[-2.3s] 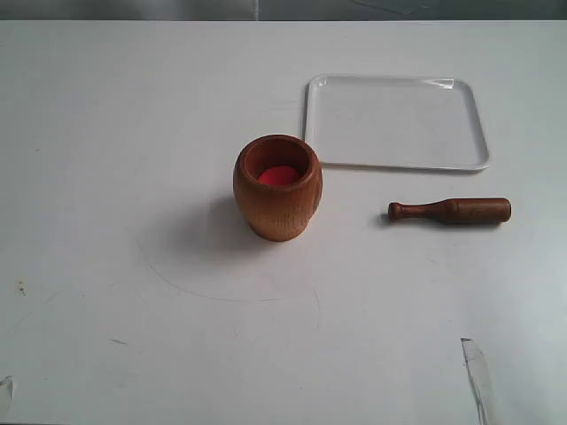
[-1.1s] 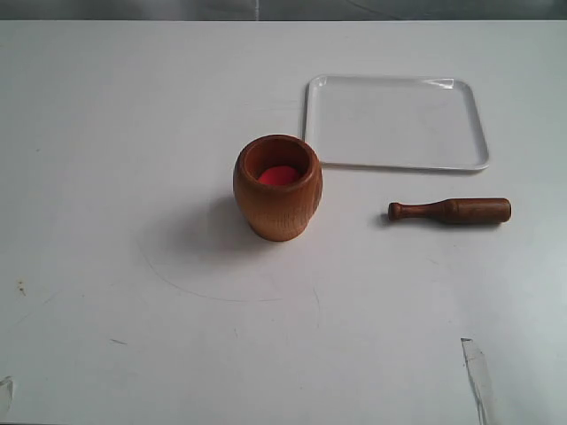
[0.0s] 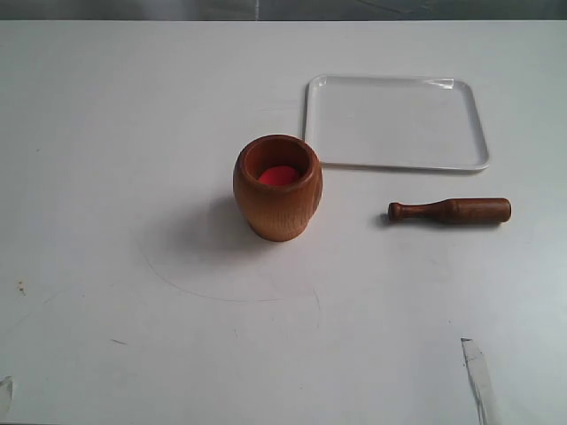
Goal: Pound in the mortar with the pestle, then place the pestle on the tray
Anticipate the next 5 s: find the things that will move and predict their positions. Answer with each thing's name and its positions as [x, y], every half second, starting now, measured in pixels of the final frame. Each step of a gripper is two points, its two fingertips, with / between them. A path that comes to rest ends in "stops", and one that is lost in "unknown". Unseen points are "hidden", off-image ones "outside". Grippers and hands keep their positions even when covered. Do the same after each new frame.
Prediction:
brown wooden pestle: [450, 211] [450, 211] [450, 211] [450, 211] [450, 211] [450, 211] [450, 211] [452, 218] [438, 160] [359, 48] [279, 30]
robot's right gripper: outside outside [472, 128]/[472, 128] [435, 203]/[435, 203] [404, 208]/[413, 173] [403, 230]/[406, 197] [404, 233]/[405, 204] [408, 232]/[409, 218] [398, 168]/[404, 154] outside outside

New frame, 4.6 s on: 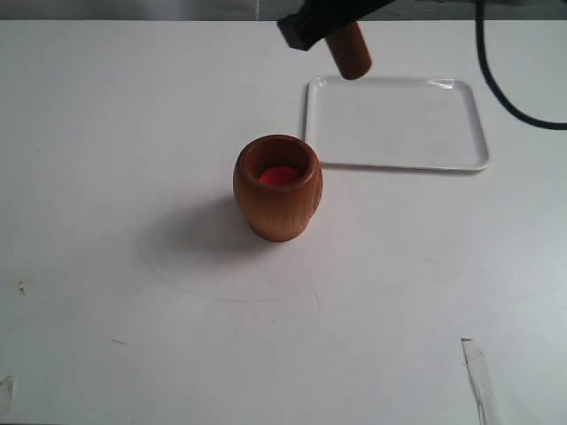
brown wooden pestle: [340, 24] [264, 31] [270, 90] [272, 126] [269, 111] [267, 73] [264, 71] [260, 126] [263, 65] [257, 132] [287, 124]
robot's right gripper: outside outside [262, 34]/[286, 20] [250, 130]/[267, 120] [228, 25]/[250, 13] [232, 97]/[249, 87] outside [231, 112]/[248, 101] outside [227, 120]/[243, 107] [230, 100]/[247, 88]

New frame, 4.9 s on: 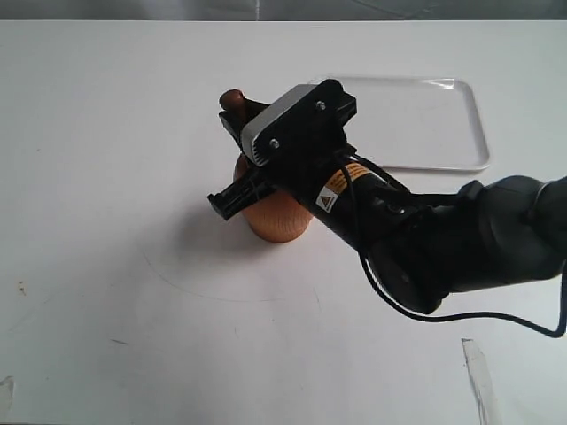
brown wooden pestle: [255, 149] [413, 25] [402, 67] [359, 113] [358, 121] [358, 126] stops
robot's right gripper: [225, 116]/[241, 104] outside [371, 36]/[386, 26] [327, 98]/[337, 90] [328, 114]/[338, 106] [322, 113]/[343, 95] [325, 48]/[328, 45] outside outside outside outside

